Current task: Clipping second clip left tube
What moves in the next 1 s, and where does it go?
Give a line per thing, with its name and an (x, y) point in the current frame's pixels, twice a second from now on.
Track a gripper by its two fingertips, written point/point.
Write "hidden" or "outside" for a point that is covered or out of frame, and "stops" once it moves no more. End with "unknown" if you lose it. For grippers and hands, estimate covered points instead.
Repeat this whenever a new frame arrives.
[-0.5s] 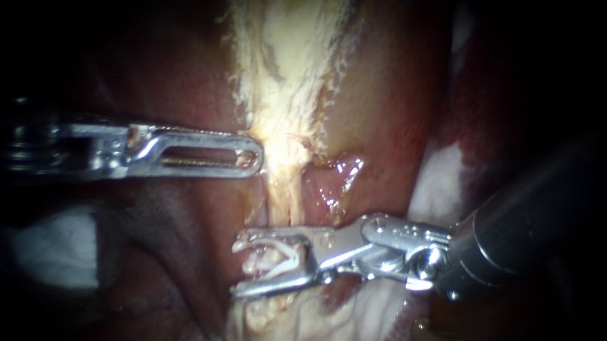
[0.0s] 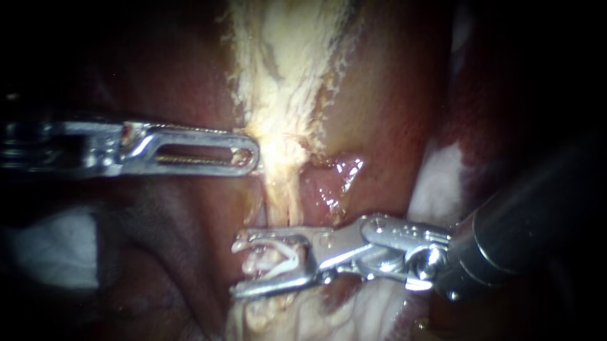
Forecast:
left gripper: (258, 156)/(256, 150) (246, 154)/(243, 148) (245, 154)/(243, 148)

